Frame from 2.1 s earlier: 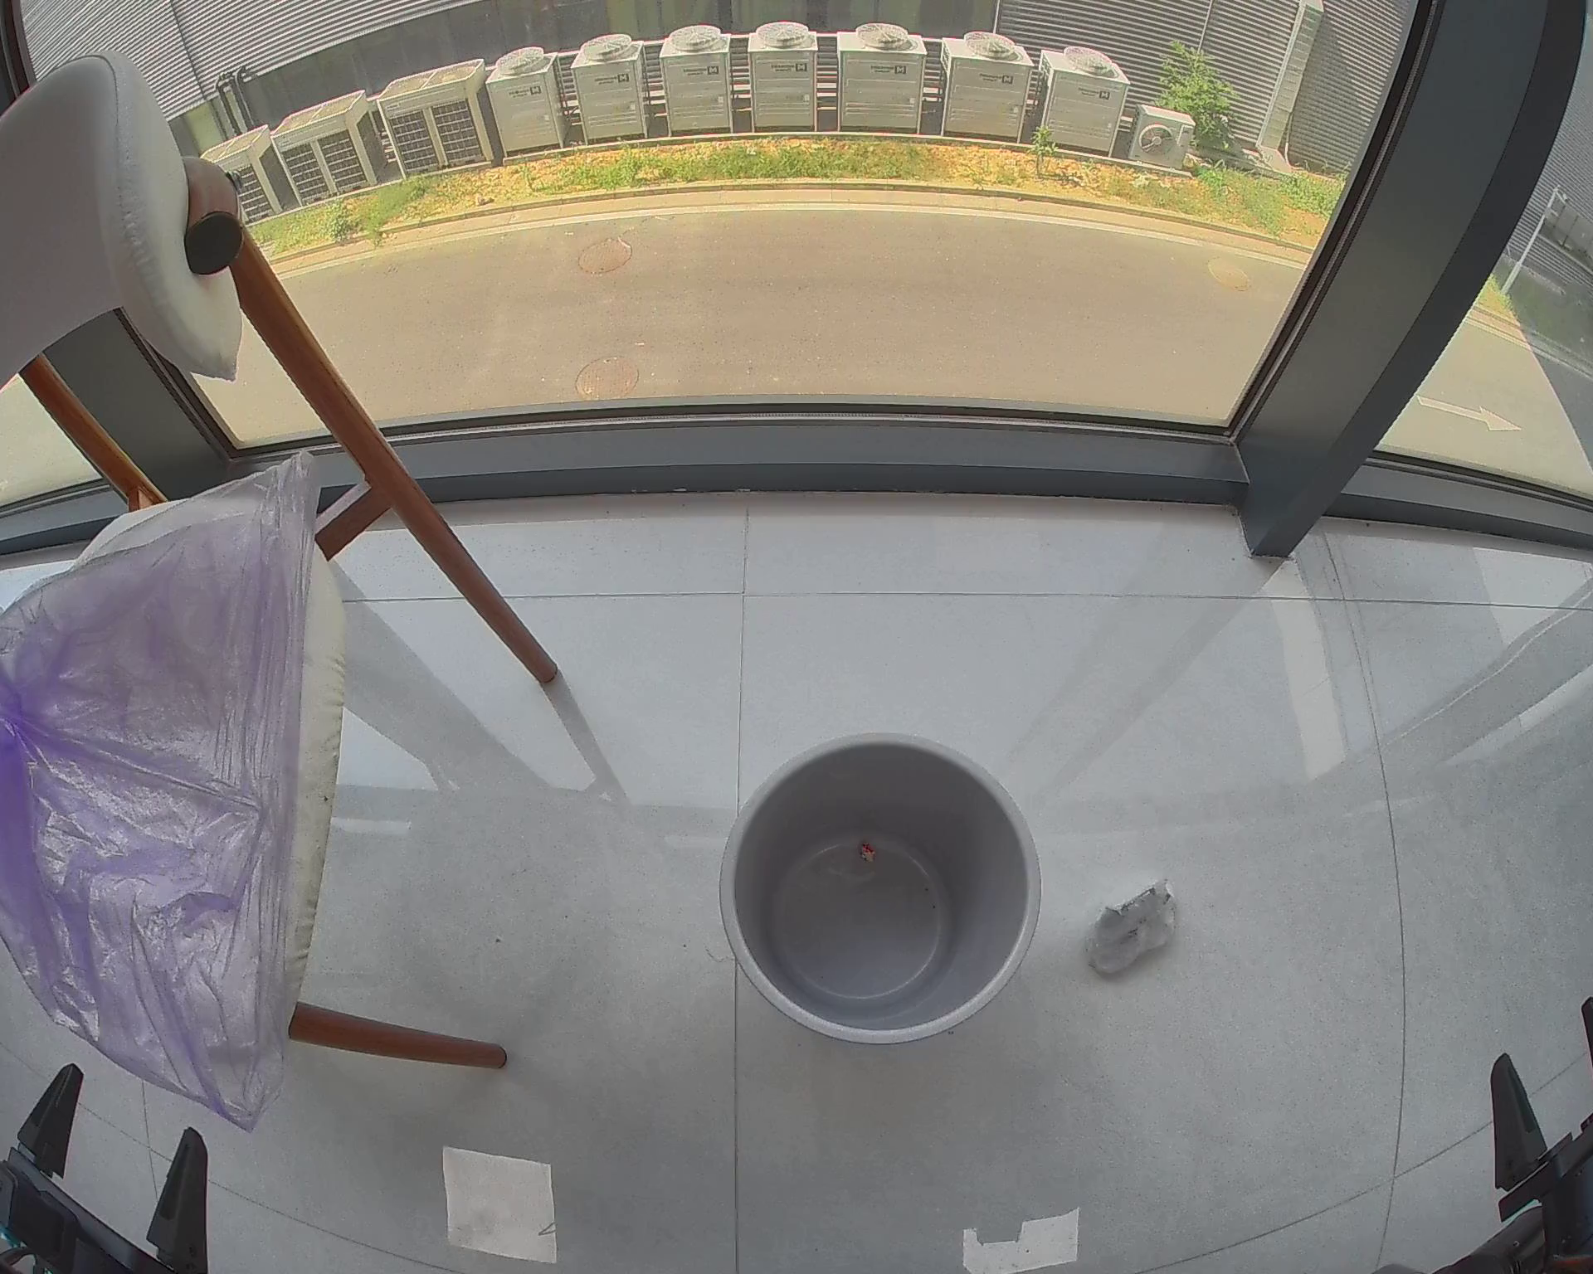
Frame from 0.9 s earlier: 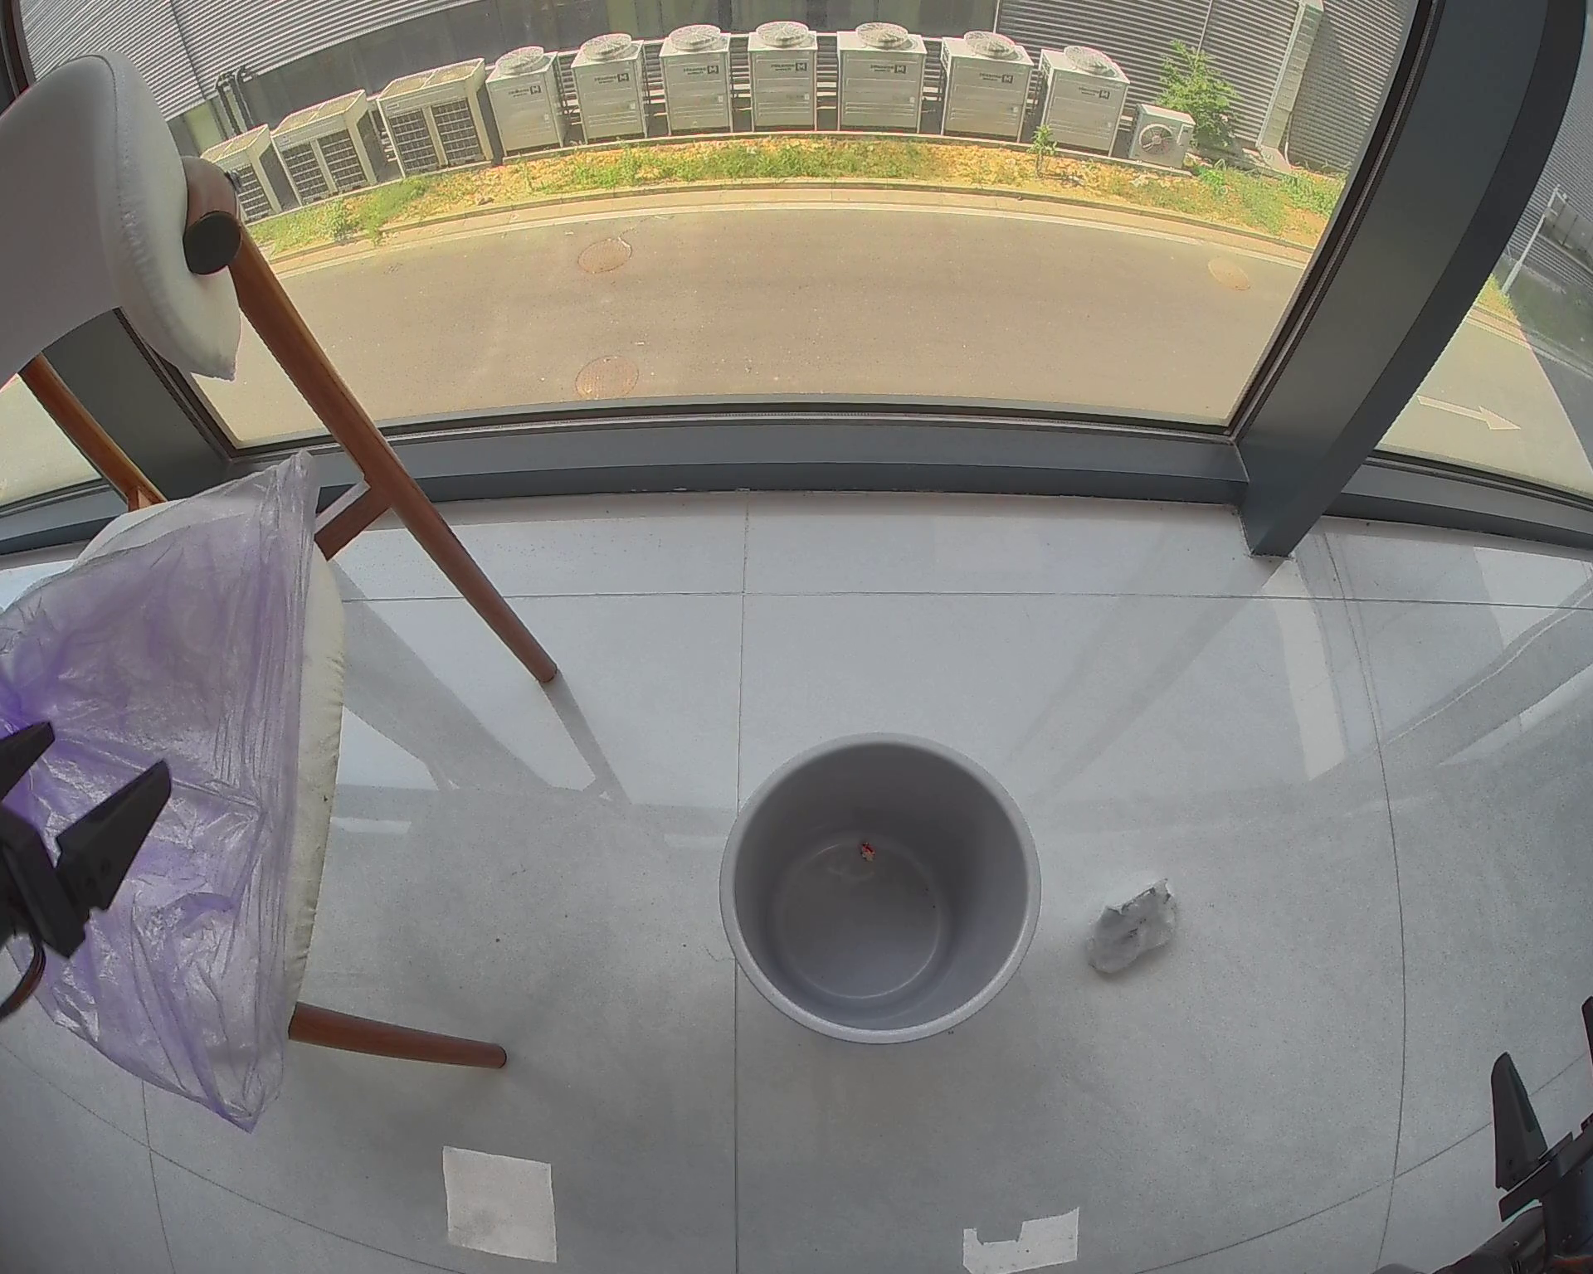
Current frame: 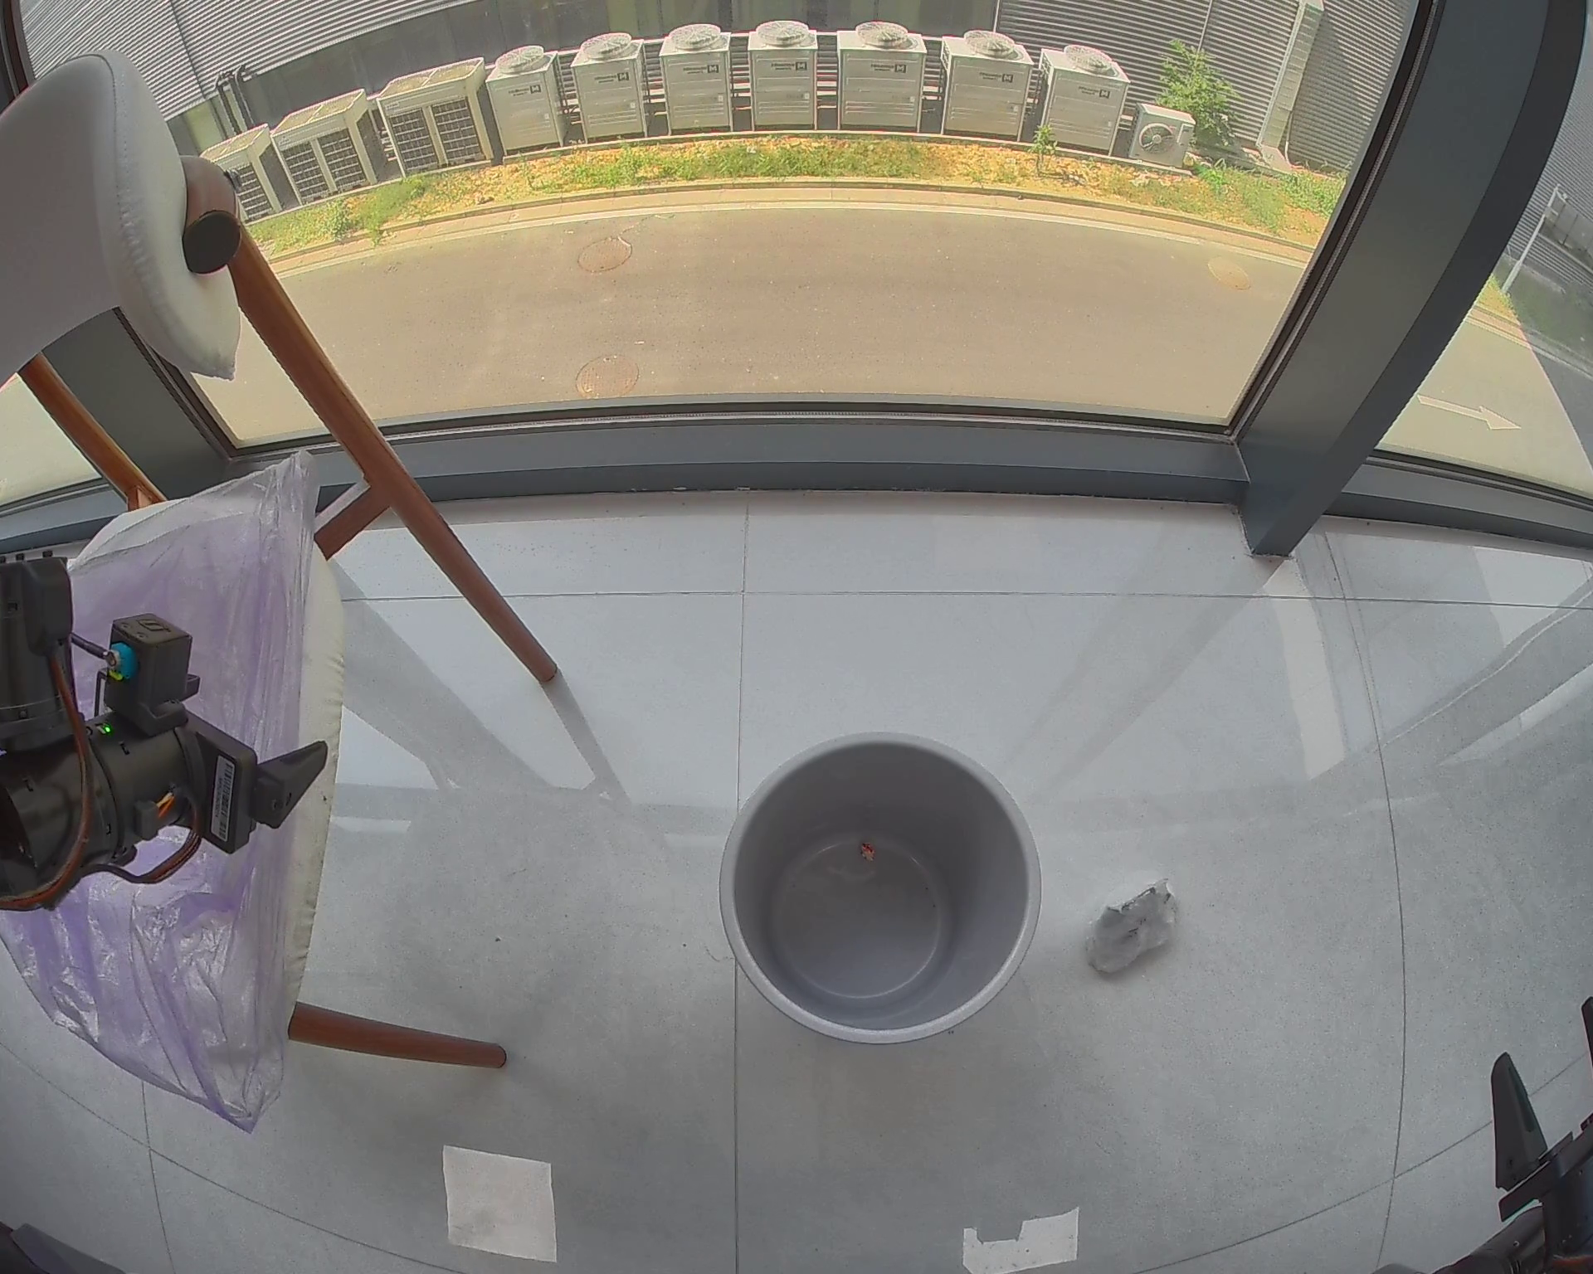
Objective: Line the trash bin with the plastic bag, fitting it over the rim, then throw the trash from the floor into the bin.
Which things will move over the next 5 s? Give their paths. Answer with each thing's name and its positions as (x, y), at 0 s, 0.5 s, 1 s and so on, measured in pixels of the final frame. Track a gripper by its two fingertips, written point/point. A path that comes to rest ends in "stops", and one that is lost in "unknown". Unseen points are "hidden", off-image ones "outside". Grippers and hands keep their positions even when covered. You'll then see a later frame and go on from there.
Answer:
purple plastic bag: (154, 791) (157, 794) (156, 801) (256, 793) (426, 774) (591, 776) (731, 861) (871, 946) (814, 915) (802, 863) (798, 824)
robot's left gripper: (198, 685)/(316, 751) (214, 710)/(313, 761) (232, 733)/(242, 738) (292, 735)/(300, 739) (492, 702)/(500, 707) (753, 857)/(763, 867) (870, 903)/(881, 913) (848, 841)/(858, 849) (688, 678)/(696, 682) (742, 668)/(751, 672) (742, 748)/(751, 753)

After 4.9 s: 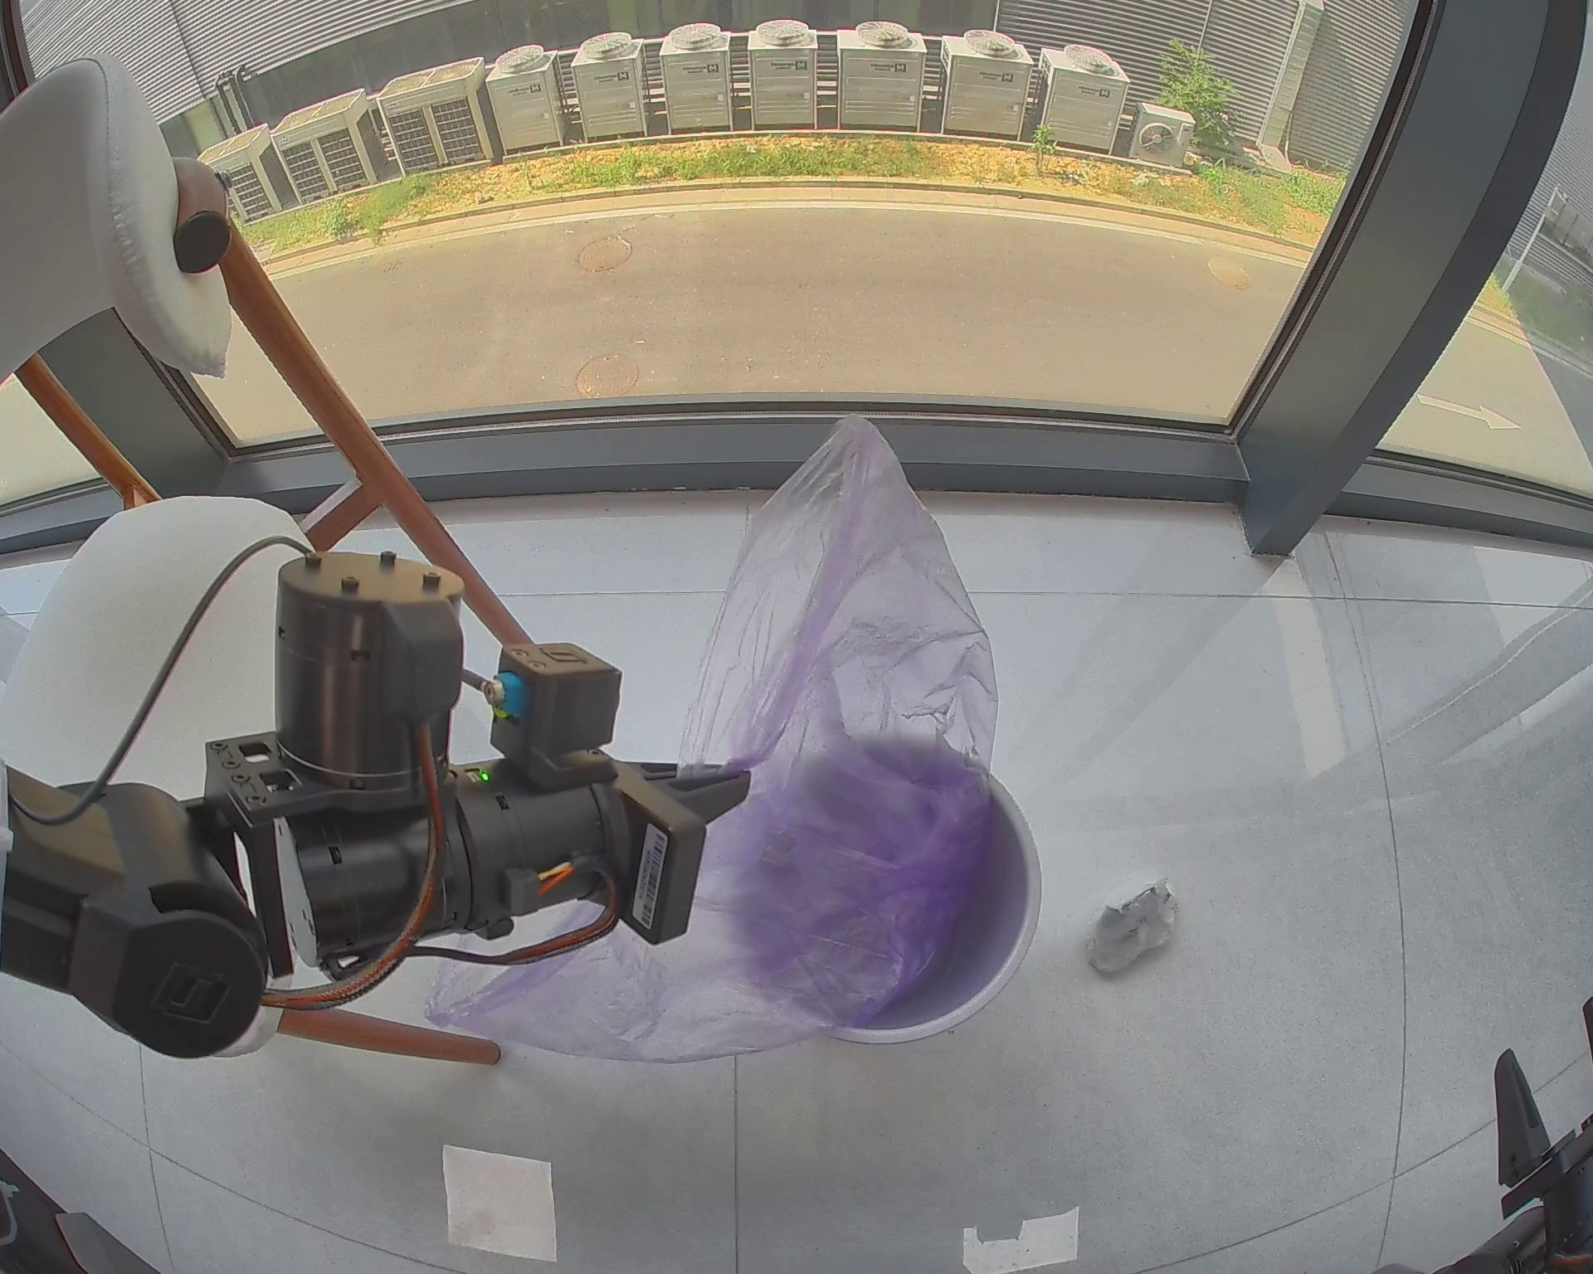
purple plastic bag: (792, 821) (827, 851) (843, 883) (830, 885) (826, 890) (822, 895) (825, 906) (815, 931) (794, 931) (801, 906) (813, 899)
robot's left gripper: (733, 775)/(742, 780) (919, 815)/(929, 822) (926, 852)/(935, 858) (896, 862)/(906, 868) (886, 878)/(896, 884) (881, 898)/(890, 905) (873, 895)/(883, 902) (872, 867)/(882, 873) (904, 794)/(914, 799) (920, 722)/(929, 726) (945, 705)/(955, 709)
robot's right gripper: (1508, 1058)/(1587, 1011) (1501, 1065)/(1584, 1011) (1521, 980)/(1589, 931) (1380, 831)/(1456, 812) (1210, 701)/(1218, 701) (1031, 615)/(1036, 613) (958, 683)/(961, 678) (897, 881)/(900, 874) (959, 884)/(962, 878) (1059, 940)/(1063, 935) (888, 1071)/(892, 1065)

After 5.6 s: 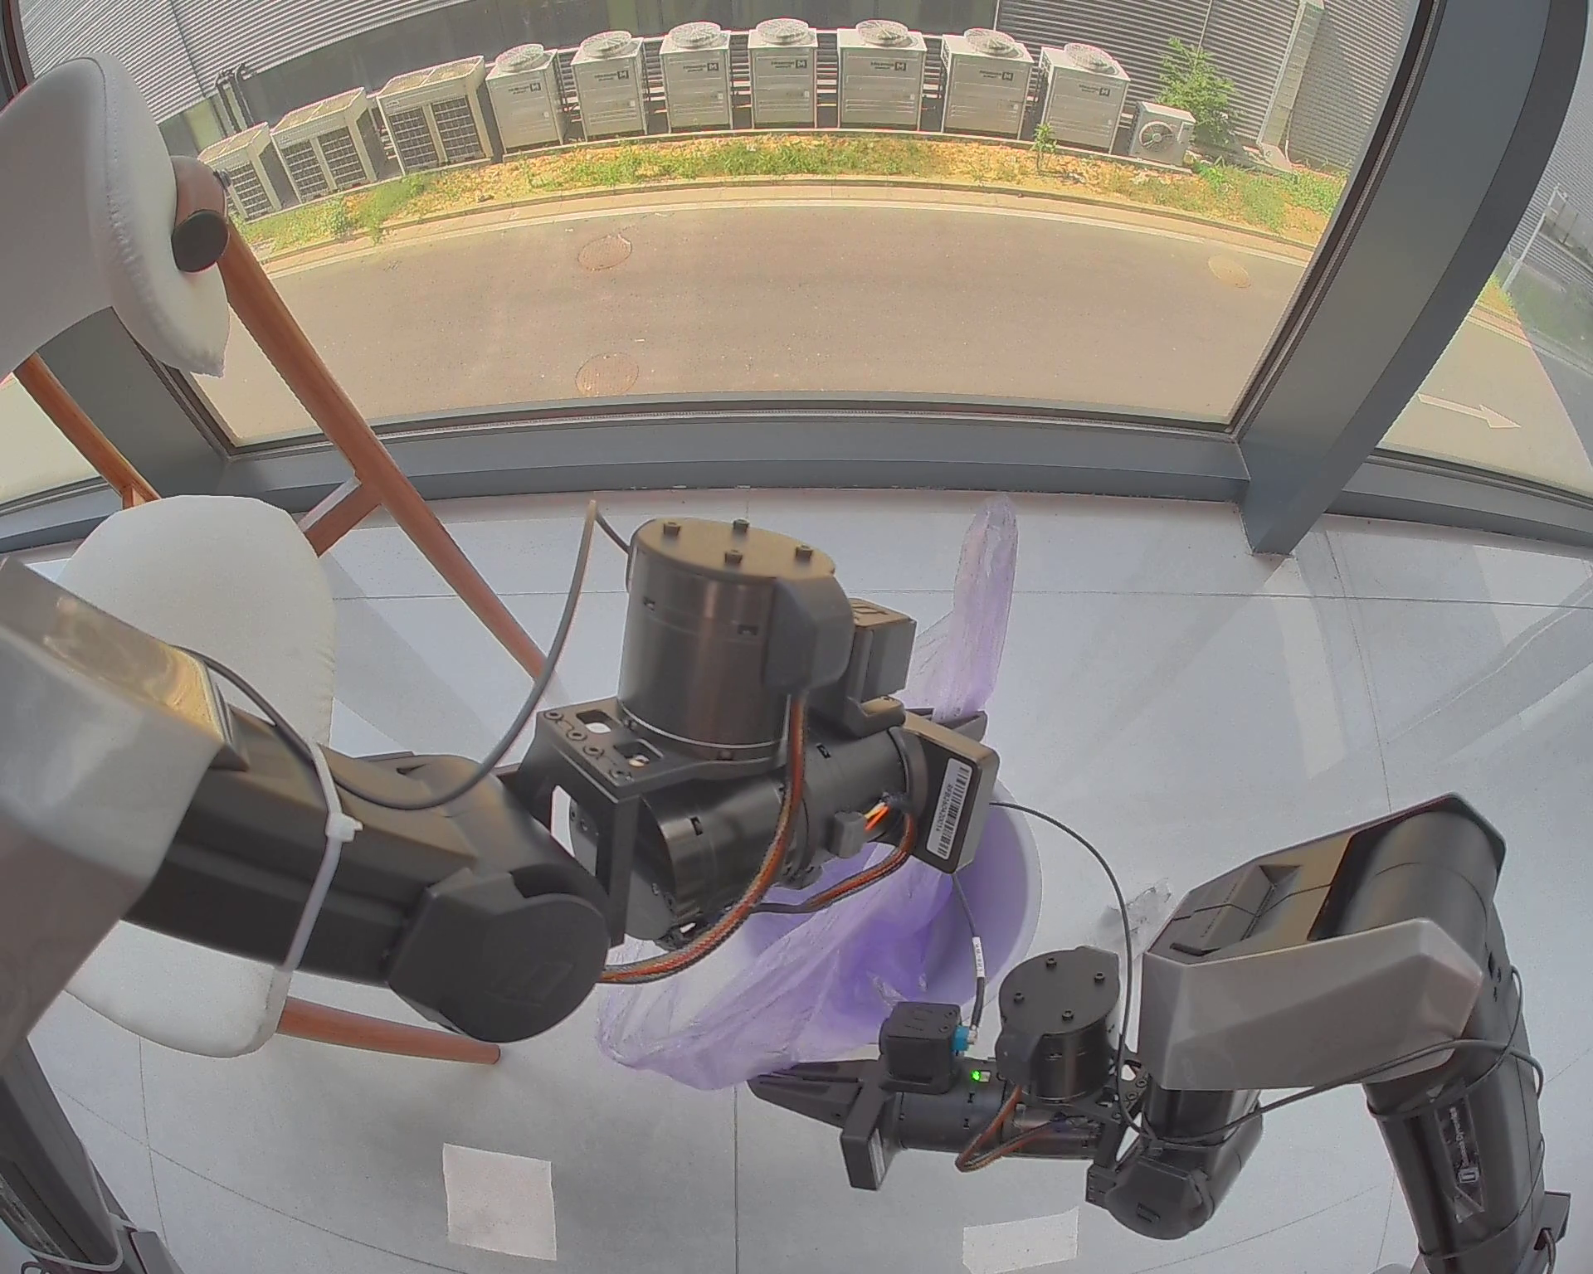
purple plastic bag: (826, 891) (858, 869) (882, 853) (873, 863) (863, 871) (852, 872) (857, 877) (861, 881) stops
robot's left gripper: (966, 717)/(976, 721) (983, 715)/(992, 719) (980, 745)/(989, 750) (984, 804)/(993, 808) (946, 832)/(955, 836) (919, 886)/(927, 890) (951, 918)/(959, 923) (951, 927)/(960, 932) stops
robot's right gripper: (761, 1084)/(765, 1078) (801, 966)/(807, 961) (892, 868)/(897, 865) (862, 939)/(867, 935) (943, 1060)/(948, 1056) (1072, 976)/(1093, 963) (997, 806)/(1083, 813) (968, 730)/(1063, 756) (1000, 767)/(1091, 788) (962, 795)/(1058, 807) (955, 844)/(1055, 848)

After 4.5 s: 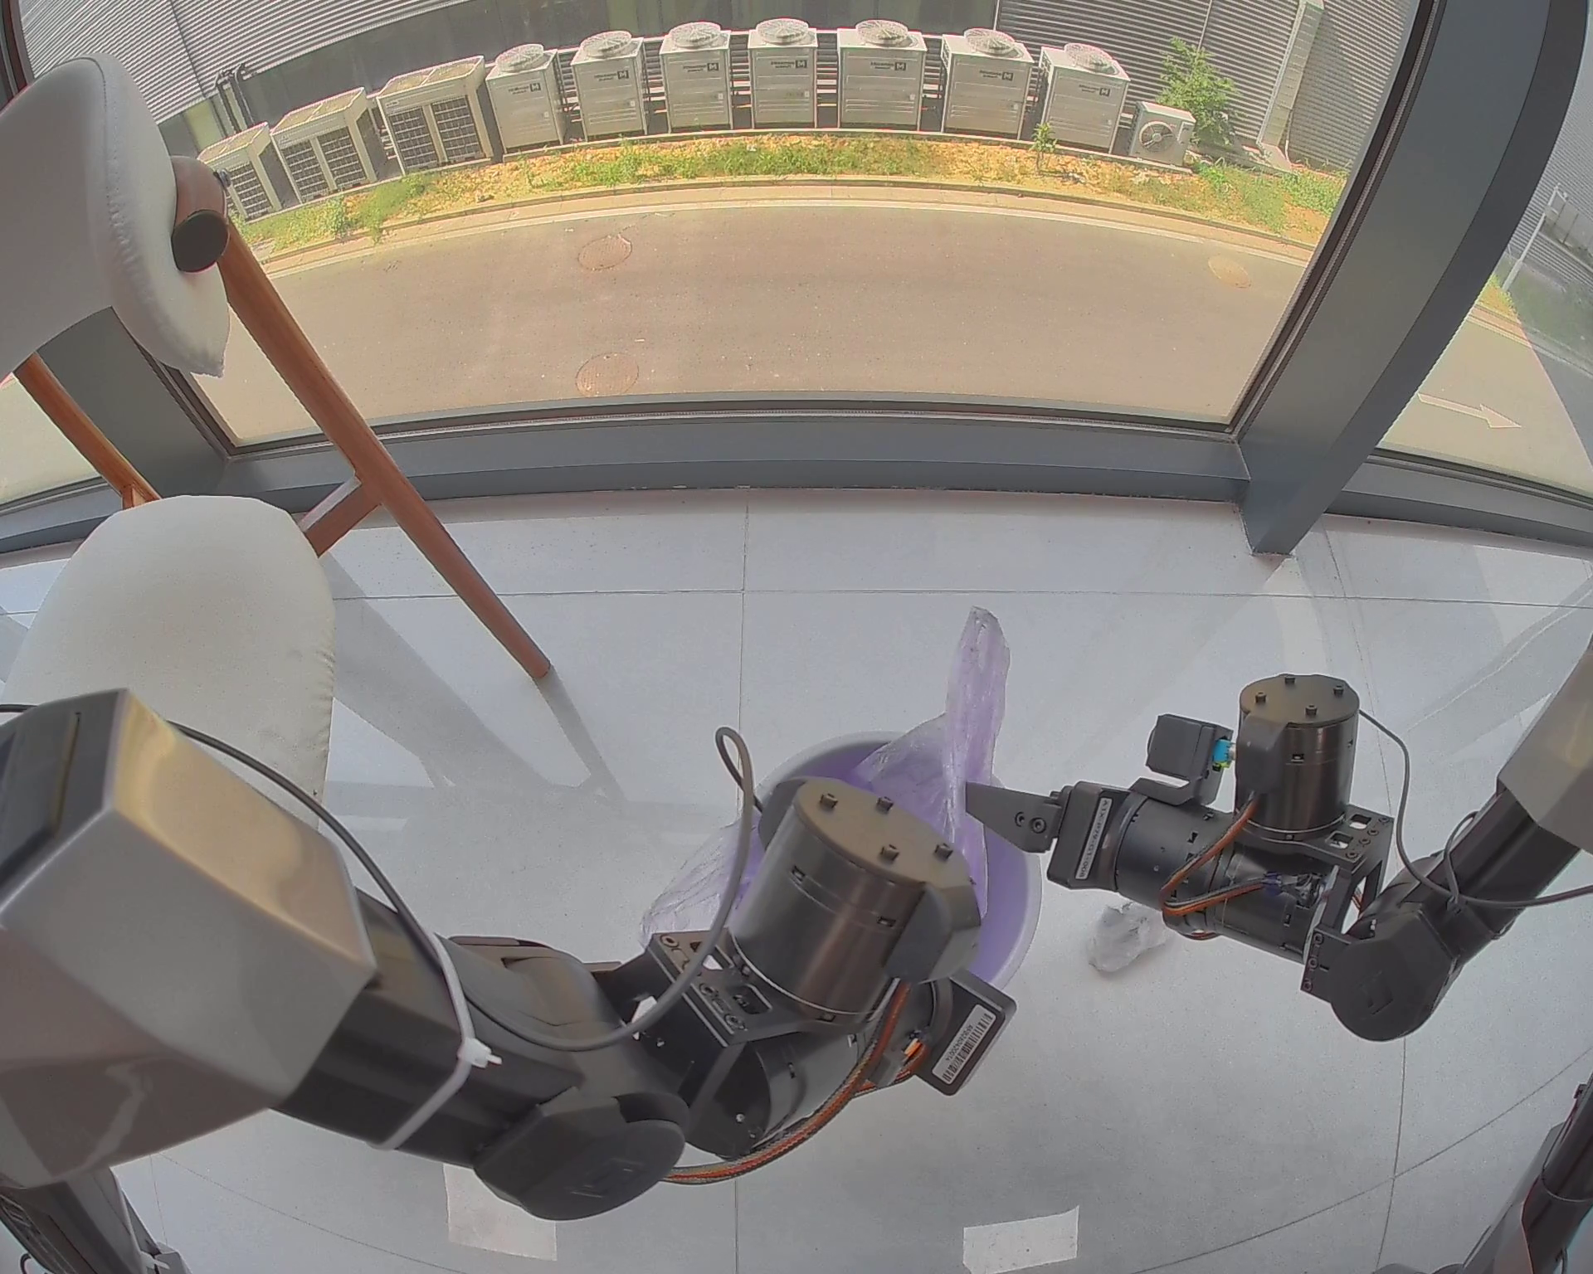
purple plastic bag: (859, 886) (869, 886) (881, 886) (881, 887) (894, 890) (896, 895) (904, 886) (906, 885) (910, 889) (918, 878) (928, 858)
robot's left gripper: (957, 940)/(966, 946) (955, 937)/(963, 942) (954, 939)/(963, 944) (922, 906)/(1019, 954) (642, 835)/(797, 901) (593, 742)/(698, 840) (699, 767)/(786, 881) (709, 759)/(787, 861) (732, 811)/(804, 907) (751, 807)/(756, 810) (686, 775)/(692, 777)
robot's right gripper: (962, 795)/(1058, 807) (955, 844)/(1055, 848) (969, 850)/(982, 851) (972, 841)/(978, 842) (1011, 863)/(1017, 863) (1024, 879)/(1030, 879) (1042, 868)/(1047, 867) (1047, 861)/(1053, 860) (1047, 877)/(1053, 877) (1058, 874)/(1063, 874) (1116, 849)/(1121, 848)

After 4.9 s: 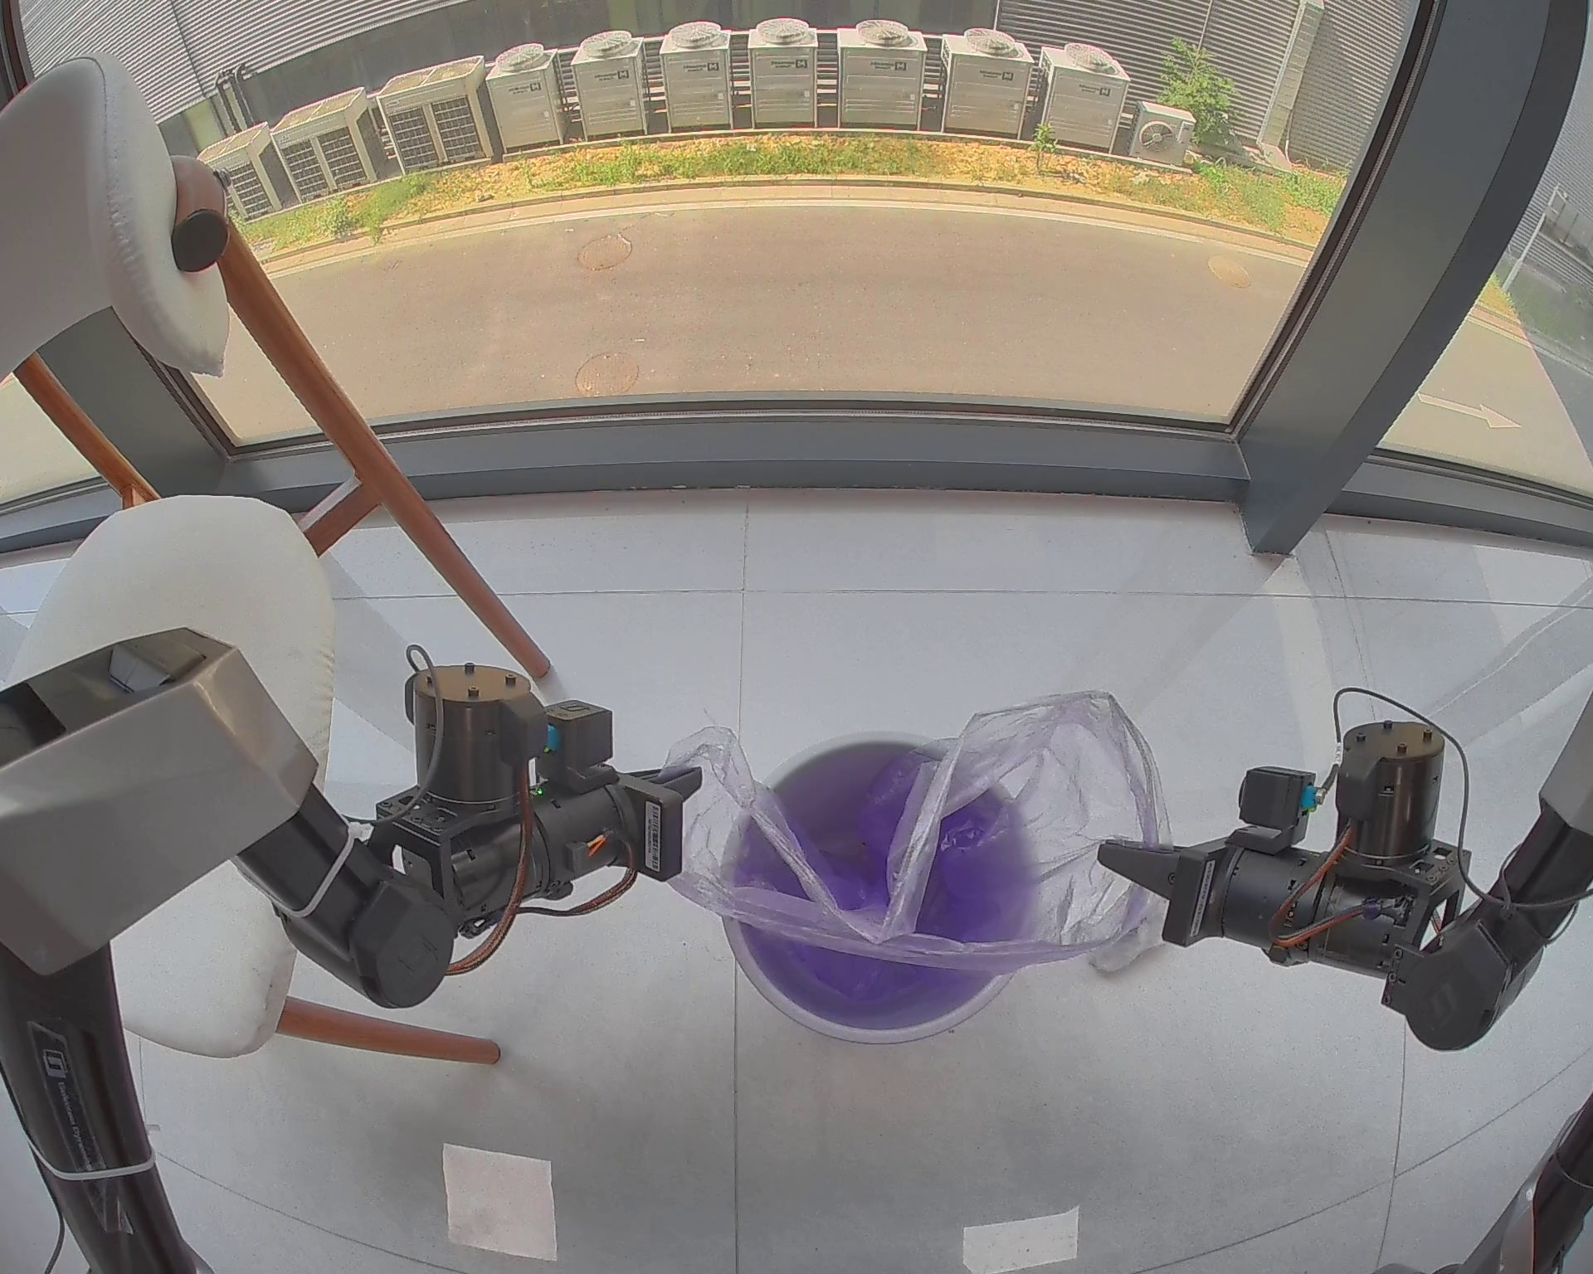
purple plastic bag: (926, 851) (938, 886) (921, 975) (916, 978) (918, 975) (910, 963) (906, 956) (906, 953) (906, 951) stops
robot's left gripper: (689, 774)/(695, 776) (679, 894)/(685, 897) (677, 1014)/(683, 1018) (674, 1038)/(682, 1043) (612, 1010)/(718, 1084) (594, 1018)/(700, 1119) (712, 953)/(811, 1073) (804, 883)/(896, 1008) (878, 969)/(970, 1092) (825, 995)/(925, 1092) (871, 938)/(877, 942)
robot's right gripper: (1108, 858)/(1113, 857) (1130, 889)/(1135, 887) (1110, 997)/(1115, 994) (1099, 1001)/(1123, 989) (1105, 1063)/(1189, 1000) (1104, 967)/(1187, 892) (1070, 914)/(1155, 837) (1065, 931)/(1153, 854) (1071, 943)/(1159, 869) (1063, 930)/(1154, 858) (1055, 914)/(1147, 845)

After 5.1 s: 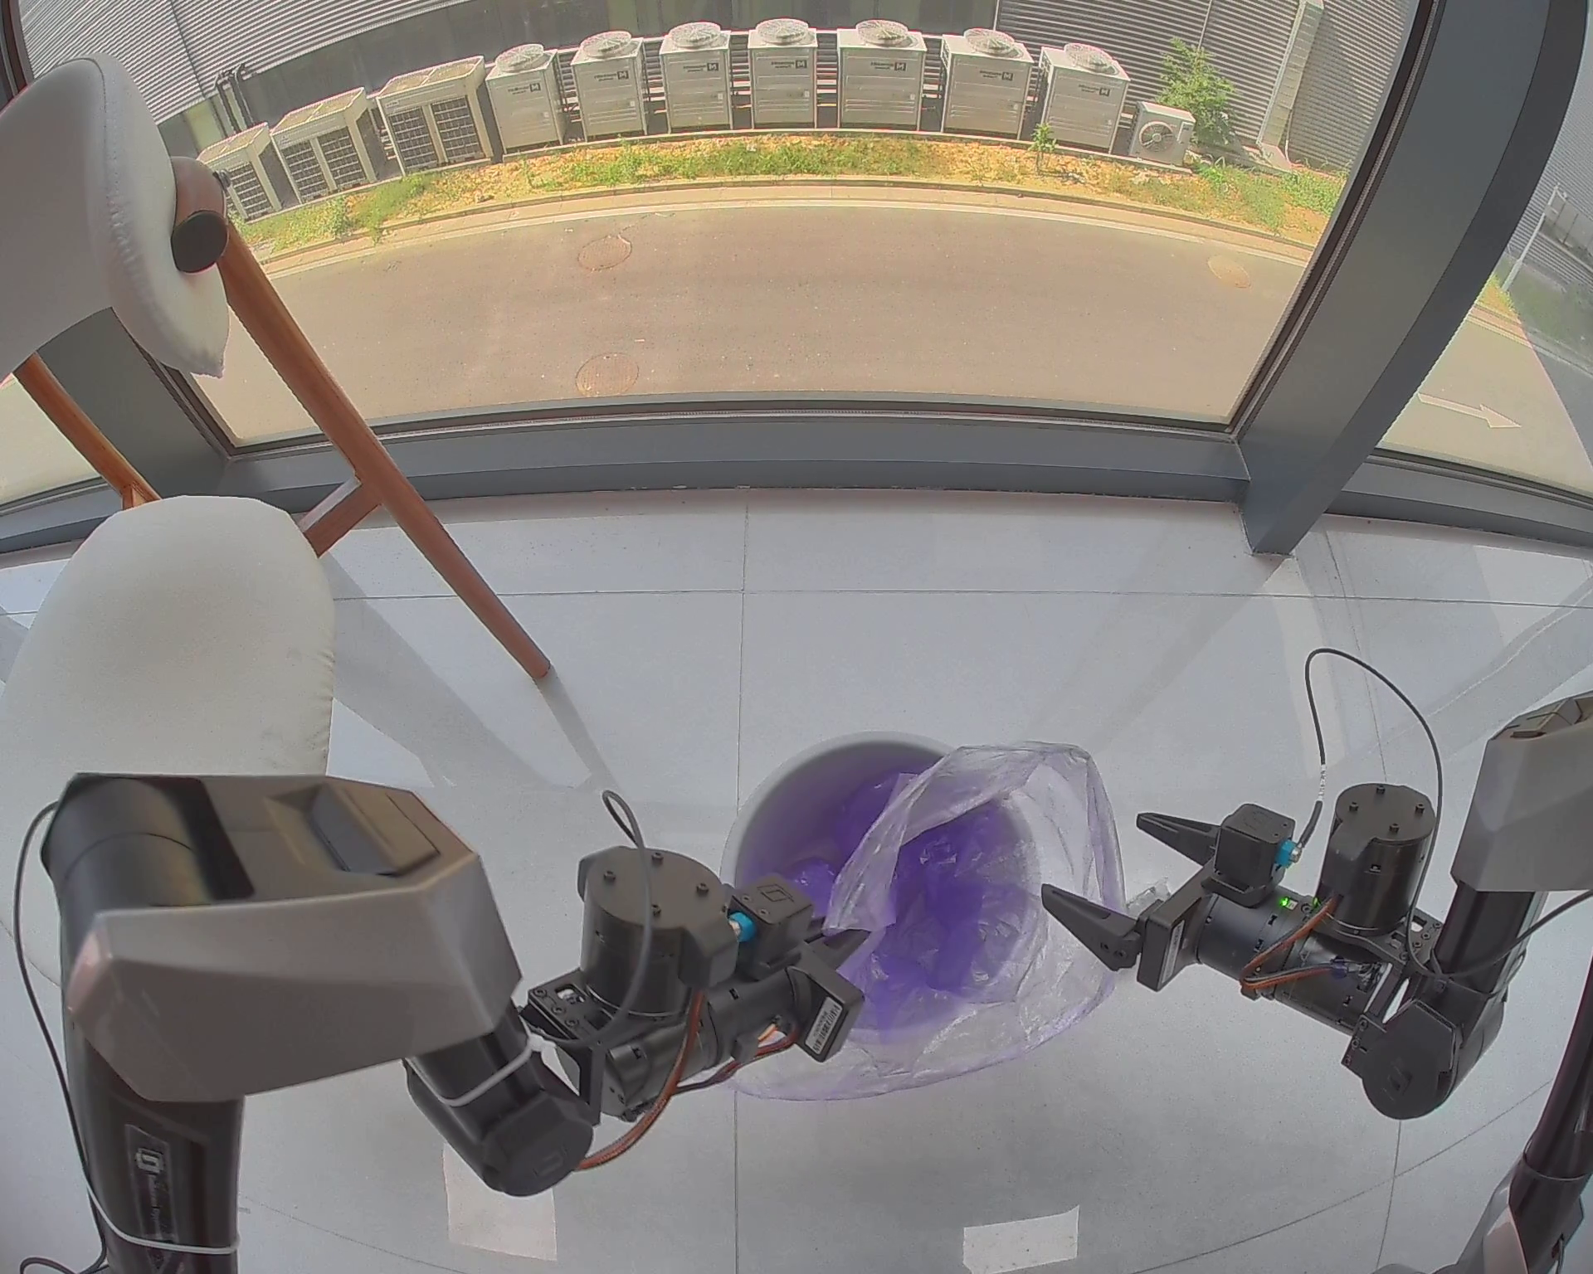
purple plastic bag: (906, 936) (891, 928) (906, 930) (947, 948) (966, 932) (973, 903) (965, 913) (957, 924) stops
robot's left gripper: (858, 918)/(864, 922) (781, 864)/(787, 868) (773, 739)/(779, 743) (808, 785)/(815, 789) (823, 749)/(829, 753) (803, 752)/(808, 754) (787, 776)/(793, 779) (781, 800)/(786, 802) (701, 758)/(803, 805) (640, 784)/(750, 800) (678, 817)/(795, 784)
robot's right gripper: (1052, 899)/(1144, 831) (1038, 864)/(1129, 807) (1035, 877)/(1126, 821) (1051, 854)/(1139, 806) (1111, 790)/(1117, 788) (1080, 765)/(1085, 764) (1084, 789)/(1090, 788) (1083, 817)/(1088, 816) (1073, 791)/(1150, 792) (1117, 829)/(1179, 854) (1144, 851)/(1202, 877)

